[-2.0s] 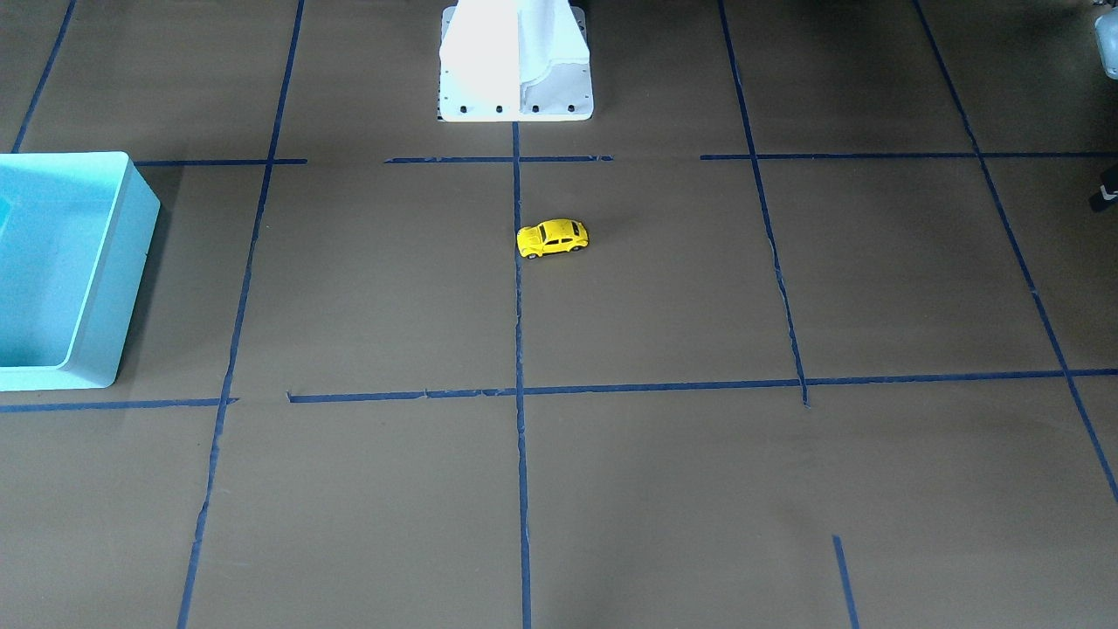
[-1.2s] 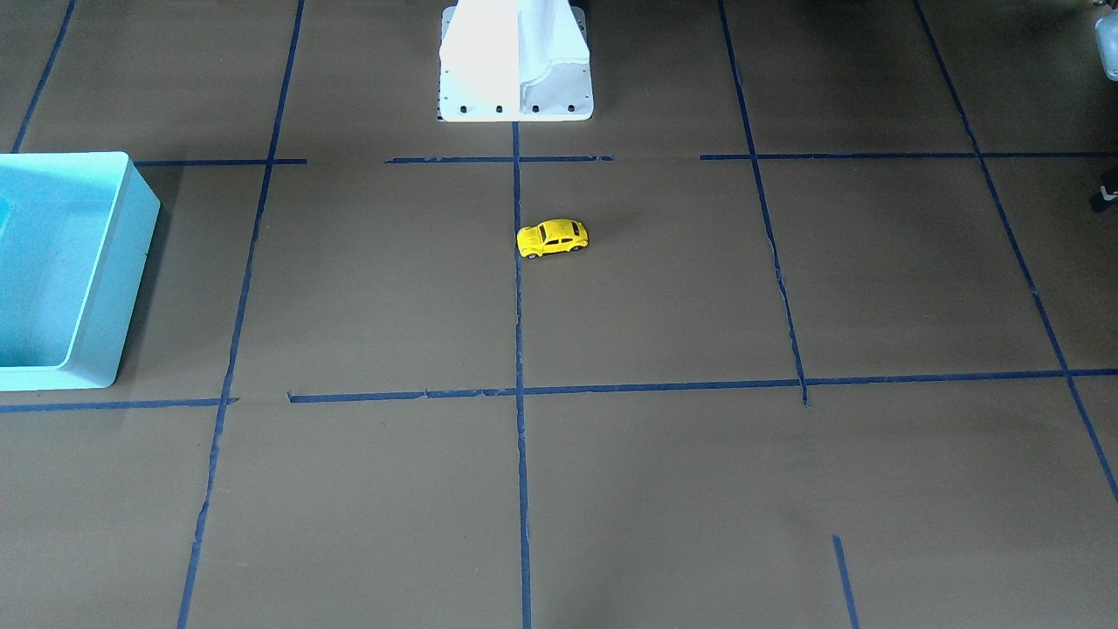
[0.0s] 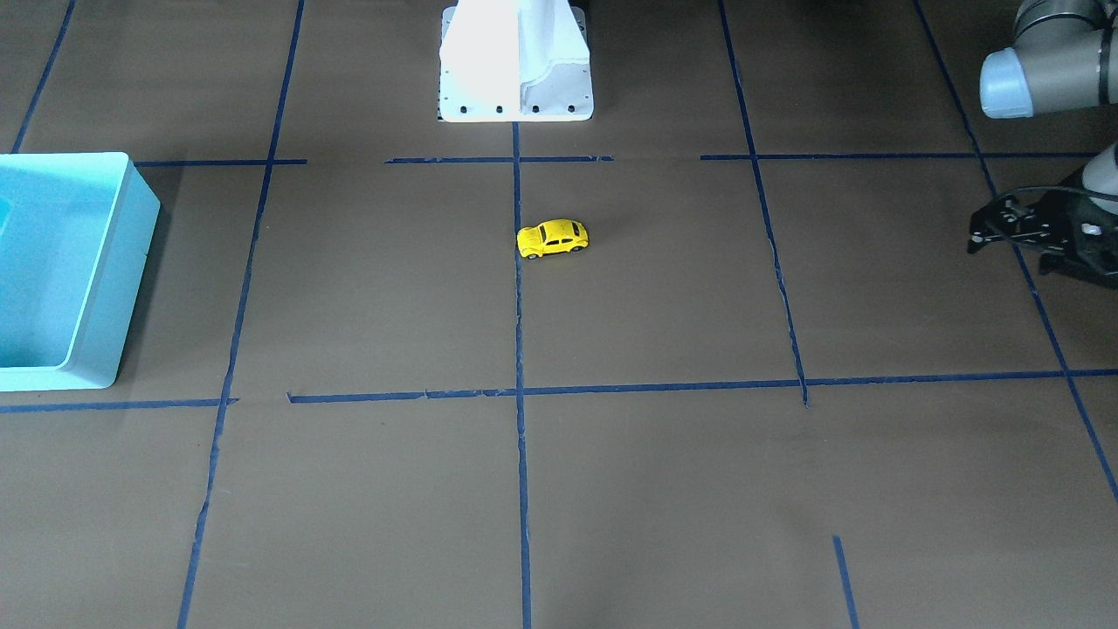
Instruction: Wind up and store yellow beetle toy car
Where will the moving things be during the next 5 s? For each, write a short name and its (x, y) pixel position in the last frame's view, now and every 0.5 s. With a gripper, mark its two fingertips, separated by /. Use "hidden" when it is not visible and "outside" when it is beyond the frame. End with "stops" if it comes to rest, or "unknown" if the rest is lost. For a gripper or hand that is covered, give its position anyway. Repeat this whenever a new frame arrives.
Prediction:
yellow beetle toy car: (552, 238) (552, 238) (552, 238) (552, 238) (552, 238) (552, 238) (552, 238) (553, 237) (555, 236) (553, 243) (546, 265)
robot's left gripper: (1035, 263)/(969, 245) (917, 287)/(858, 255) (786, 284)/(738, 241) (653, 261)/(617, 209) (546, 228)/(518, 173) (531, 241)/(519, 189) (548, 272)/(539, 222) (546, 275)/(534, 227) (539, 265)/(524, 217) (534, 254)/(526, 228) (525, 265)/(522, 237)

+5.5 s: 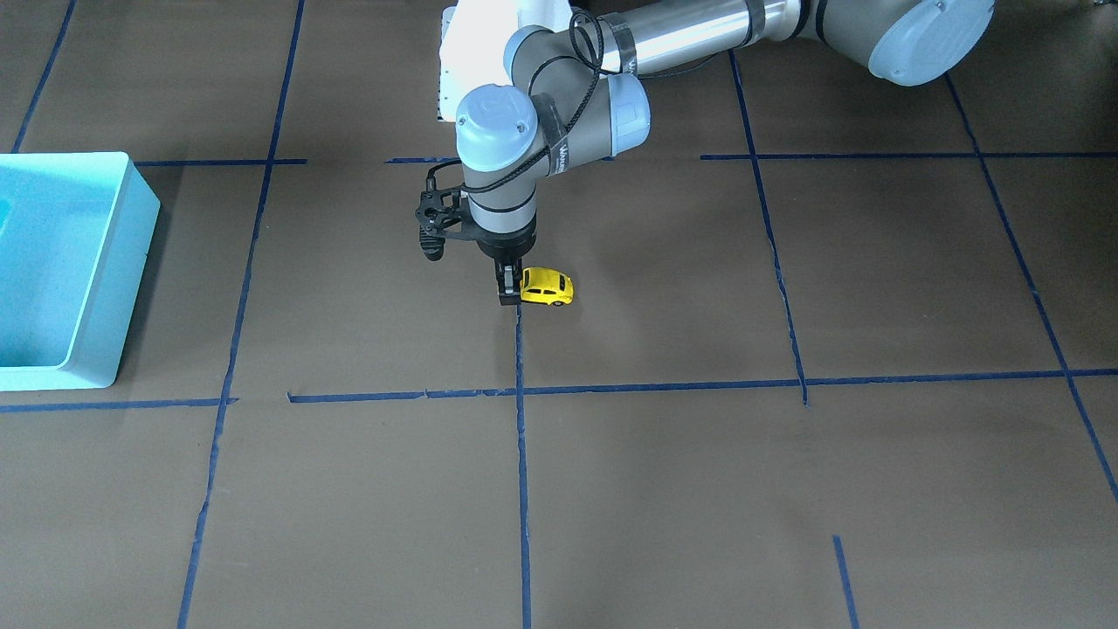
yellow beetle toy car: (538, 287) (523, 290) (508, 293) (505, 293) (507, 292) (516, 291) (537, 289) (559, 288) (576, 287) (585, 287) (594, 287)
robot's left gripper: (512, 301)/(510, 272) (484, 307)/(482, 278) (479, 310)/(476, 280) (481, 306)/(478, 276) (482, 306)/(479, 276) (488, 308)/(486, 279) (506, 312)/(502, 283) (530, 308)/(526, 279) (560, 303)/(556, 275) (586, 302)/(583, 275) (591, 304)/(587, 272)

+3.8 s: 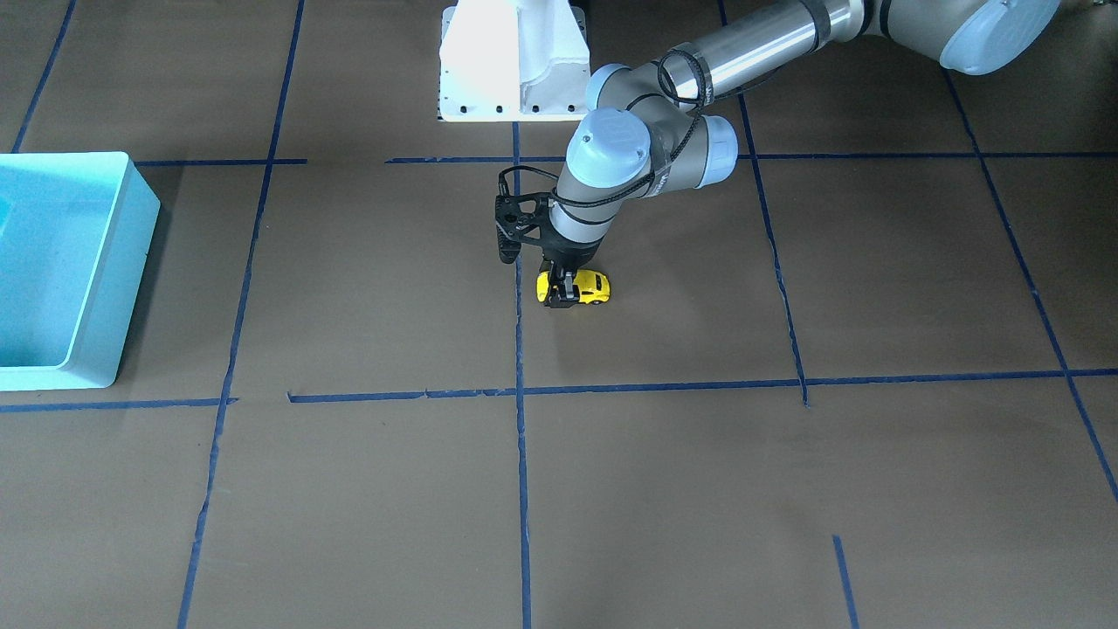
yellow beetle toy car: (573, 287) (582, 287) (591, 287) (541, 284) (372, 276) (185, 269) stops
robot's left gripper: (550, 304)/(546, 276) (580, 303)/(576, 275) (590, 302)/(587, 274) (594, 310)/(588, 262) (600, 315)/(593, 264) (617, 328)/(606, 277) (635, 338)/(622, 286) (707, 360)/(680, 306) (780, 350)/(739, 296) (977, 340)/(915, 298) outside/(1071, 235)
robot's right gripper: outside outside outside outside outside outside outside outside outside outside (50, 222)/outside

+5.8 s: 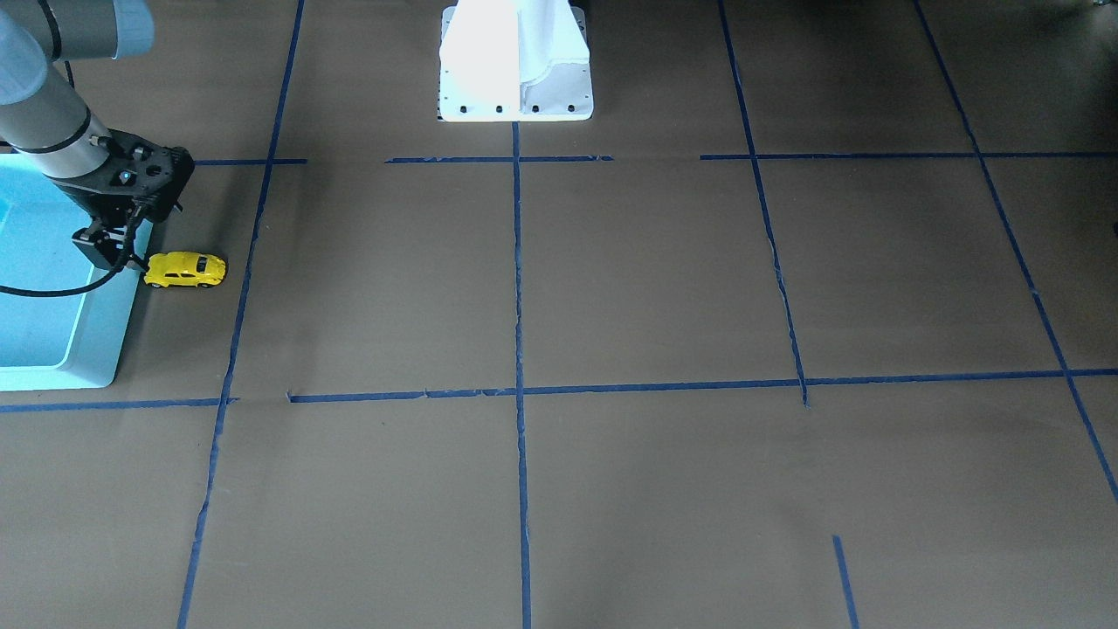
yellow beetle toy car: (185, 269) (185, 269) (185, 269) (185, 263) (186, 247) (187, 230) (144, 208) (56, 195) (49, 220) (43, 245) (40, 264)
robot's right gripper: (183, 217)/(156, 272) (198, 237)/(176, 290) (193, 241)/(173, 293) (197, 240)/(178, 292) (201, 249)/(189, 285) (206, 250)/(197, 275) (165, 196)/(152, 223) (31, 194)/(19, 221) (10, 240)/outside (40, 261)/(29, 287) (52, 265)/(42, 291)

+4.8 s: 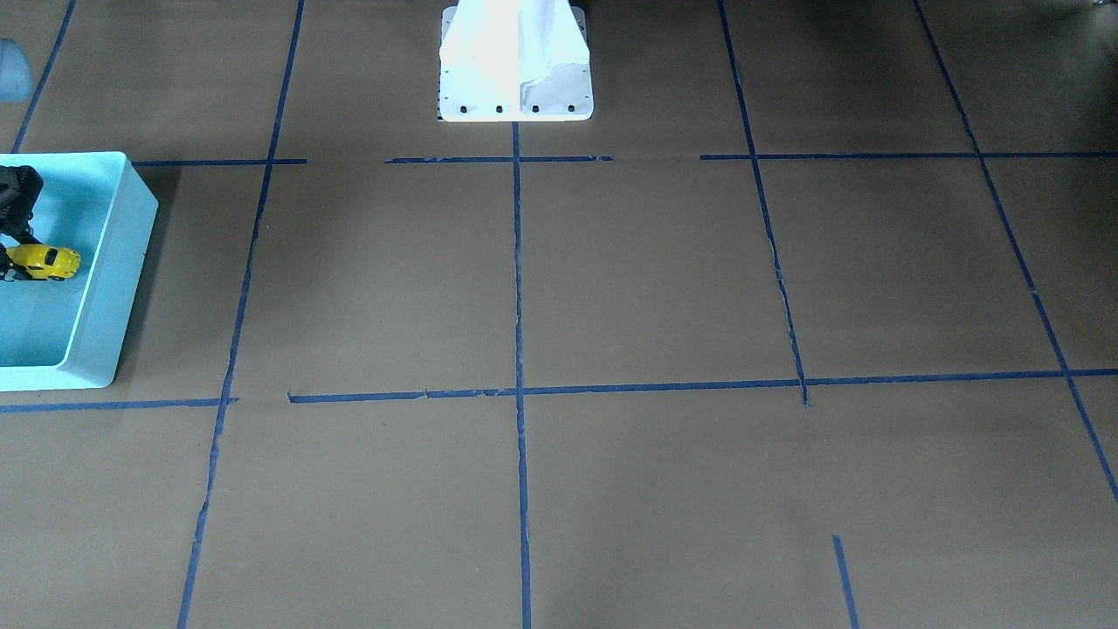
robot's right gripper: (50, 264)/(40, 289) (55, 268)/(46, 294) (58, 251)/(41, 298) outside outside outside outside outside outside outside outside

